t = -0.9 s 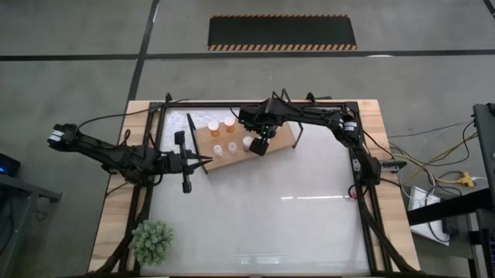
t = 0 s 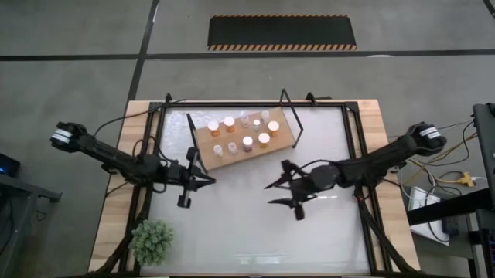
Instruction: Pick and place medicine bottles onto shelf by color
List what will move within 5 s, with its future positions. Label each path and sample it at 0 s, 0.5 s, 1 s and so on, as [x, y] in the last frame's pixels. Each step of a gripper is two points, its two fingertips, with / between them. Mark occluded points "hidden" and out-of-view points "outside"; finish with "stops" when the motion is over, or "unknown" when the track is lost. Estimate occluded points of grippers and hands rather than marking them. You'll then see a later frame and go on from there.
robot's left gripper: [216, 181]/[216, 181] [197, 176]/[197, 177] [190, 172]/[190, 172] [194, 173]/[194, 174] [197, 176]/[197, 176] [199, 177]/[199, 178] [200, 179]/[200, 179] [201, 180]/[201, 181] [202, 181]/[202, 182] stops
robot's right gripper: [265, 201]/[262, 189] [291, 188]/[289, 178] [307, 175]/[307, 166] [318, 145]/[321, 139] [319, 139]/[322, 133] [312, 160]/[313, 154] [311, 168]/[311, 161] [312, 168]/[312, 162] [319, 185]/[317, 178] stops

